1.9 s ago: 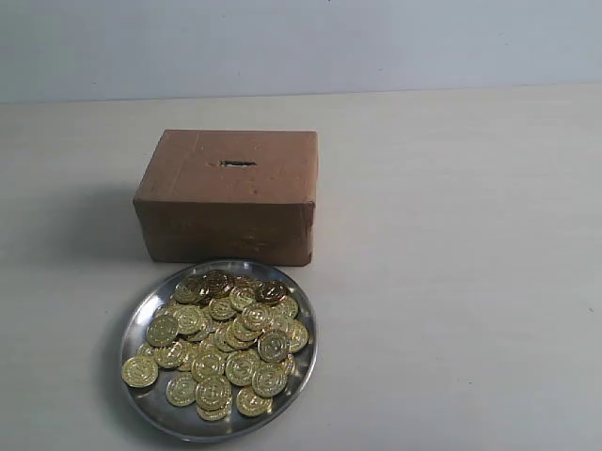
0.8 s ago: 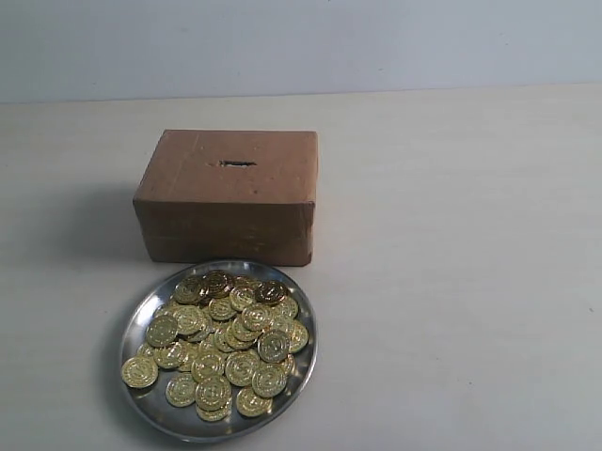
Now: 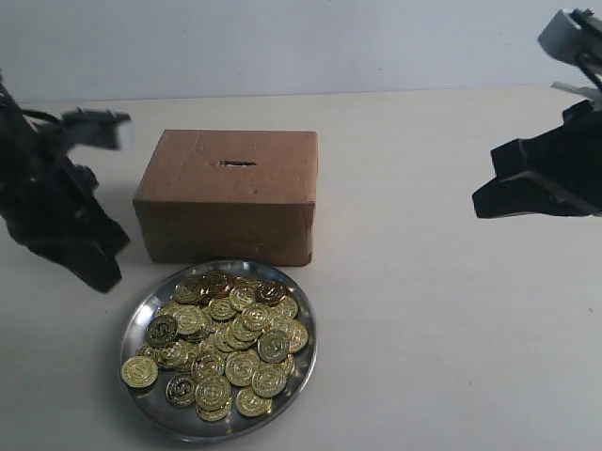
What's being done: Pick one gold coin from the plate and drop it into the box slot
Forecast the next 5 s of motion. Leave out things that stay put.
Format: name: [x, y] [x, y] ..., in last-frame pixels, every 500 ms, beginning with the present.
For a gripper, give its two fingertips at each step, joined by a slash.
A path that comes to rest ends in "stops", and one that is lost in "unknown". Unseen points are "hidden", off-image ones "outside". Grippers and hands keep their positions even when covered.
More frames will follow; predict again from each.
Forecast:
gold coin: [162, 330] [162, 330] hidden hidden hidden hidden hidden hidden hidden [167, 339] [178, 337]
robot's left gripper: [112, 285]/[112, 285] [145, 308]/[170, 328] [152, 320]/[181, 352] [160, 304]/[183, 341] [161, 308]/[183, 345] [164, 306]/[184, 341] [165, 313]/[185, 350] [164, 316]/[181, 351] [163, 320]/[178, 351] [148, 320]/[163, 353] [171, 310]/[185, 345]
robot's right gripper: [474, 208]/[474, 208] [460, 215]/[460, 215] [459, 217]/[460, 217] [459, 217]/[460, 217] [459, 217]/[460, 217] [459, 217]/[460, 217] [459, 217]/[460, 217] [459, 217]/[460, 217] [459, 217]/[460, 217] [459, 217]/[460, 217] [446, 215]/[446, 215]

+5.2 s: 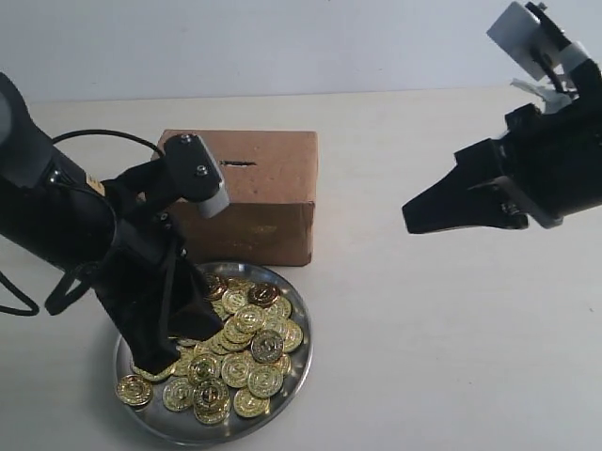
gold coin: [184, 336] [220, 334] [232, 314] [244, 294] [256, 274] hidden [256, 267] [248, 235] [238, 195] [228, 155] [232, 152]
robot's left gripper: [203, 297]/[214, 334] [229, 313]/[231, 364] [240, 295]/[242, 347] [239, 276]/[245, 325] [255, 255]/[266, 305] [272, 250]/[283, 301] [271, 233]/[288, 312] [139, 202]/[158, 267] outside outside outside
robot's right gripper: [405, 220]/[405, 220] [308, 248]/[308, 248] [256, 284]/[275, 299] [244, 274]/[269, 290] [241, 266]/[266, 283] [240, 270]/[255, 281] [244, 264]/[244, 264] [256, 251]/[257, 251] [273, 50]/[274, 50] [210, 141]/[210, 141] [227, 151]/[227, 150]

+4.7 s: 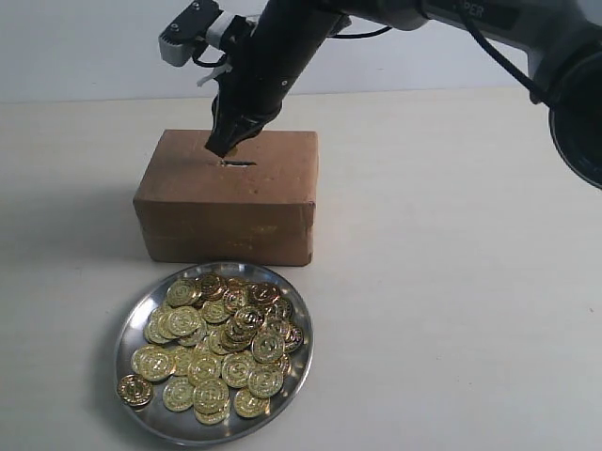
gold coin: [229, 148] [233, 153] [238, 158] [241, 161] hidden hidden hidden hidden hidden hidden hidden
robot's right gripper: [218, 147]/[219, 147] [228, 151]/[228, 151] [230, 158]/[230, 157] [228, 164]/[231, 160] [221, 96]/[224, 93] outside [527, 19]/[527, 19] [599, 250]/[599, 250] outside outside outside

